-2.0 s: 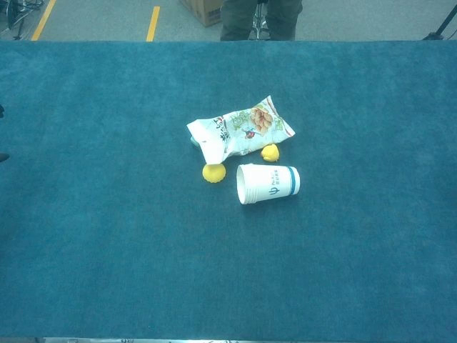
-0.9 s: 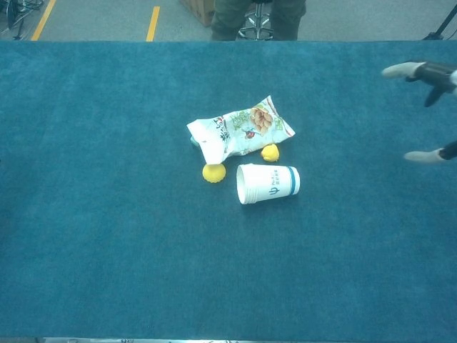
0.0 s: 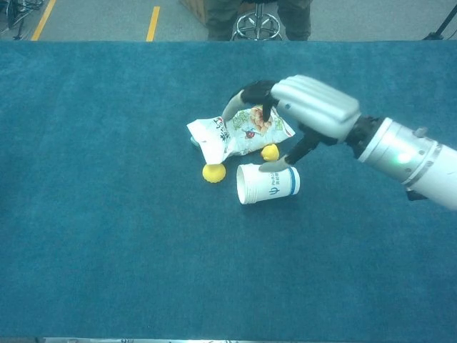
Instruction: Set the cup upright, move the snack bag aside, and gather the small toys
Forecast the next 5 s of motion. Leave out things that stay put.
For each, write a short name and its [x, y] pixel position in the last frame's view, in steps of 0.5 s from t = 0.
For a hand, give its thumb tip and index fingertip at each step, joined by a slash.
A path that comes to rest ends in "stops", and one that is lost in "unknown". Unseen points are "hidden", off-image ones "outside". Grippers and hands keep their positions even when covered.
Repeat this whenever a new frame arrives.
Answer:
white paper cup: [267, 184] [267, 184] [272, 184] [312, 186] [357, 195] [371, 210] [374, 215] stops
right robot hand: [261, 168]/[225, 119] [237, 202]/[197, 162] [247, 214]/[209, 179] [293, 210]/[259, 176] [370, 239]/[331, 201] [401, 216]/[365, 170] [361, 170]/[333, 124] [294, 132]/[267, 94] [264, 127]/[236, 98] [255, 138]/[226, 112] [254, 150]/[225, 127]

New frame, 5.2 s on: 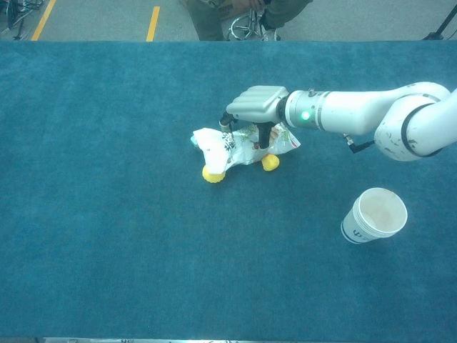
white snack bag: [246, 143] [247, 141] [258, 120] [323, 115] [397, 143] [410, 159] [410, 174] [401, 186] stops
yellow rubber duck: [270, 162] [275, 171] stops
right robot hand: [256, 155]/[228, 136] [252, 150]/[235, 131] [260, 132]/[248, 107] [319, 131]/[312, 100] [391, 159]/[388, 128] [412, 174]/[406, 145] [421, 177]/[401, 137] [395, 158]/[358, 105] [321, 141]/[294, 111] [296, 166]/[267, 142] [297, 179]/[269, 157]

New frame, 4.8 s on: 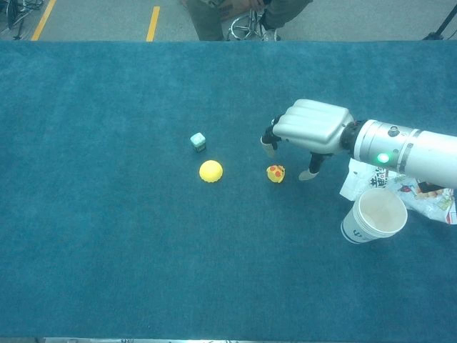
white paper cup: [374, 215] [374, 215] [374, 215] [374, 215] [374, 215] [374, 215] [374, 215] [364, 204] [372, 212] [375, 214] [375, 214]
yellow rubber duck: [276, 174] [276, 174] [276, 174] [276, 174] [276, 174] [278, 176] [270, 169] [242, 166] [242, 153] [242, 148] [243, 149]
right robot hand: [301, 178]/[272, 156] [292, 180]/[264, 159] [288, 183]/[260, 163] [285, 182]/[263, 164] [287, 182]/[268, 166] [286, 184]/[275, 169] [276, 177]/[266, 161] [251, 173]/[236, 155] [254, 158]/[218, 122] [270, 143]/[231, 103] [289, 131]/[259, 98]

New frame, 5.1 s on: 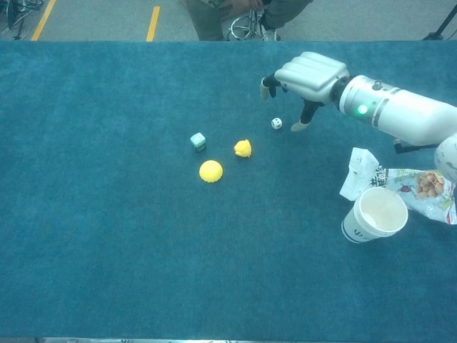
small white die: [276, 124] [276, 124] [276, 124] [276, 124] [276, 124] [278, 125] [279, 126] [264, 123] [240, 130] [229, 145] [227, 161]
right robot hand: [293, 129]/[264, 98] [289, 130]/[267, 107] [288, 128]/[271, 109] [283, 130]/[268, 115] [283, 131]/[271, 119] [283, 130]/[276, 121] [283, 131]/[277, 121] [269, 128]/[262, 119] [246, 135]/[239, 125] [237, 144]/[223, 131] [241, 141]/[204, 111]

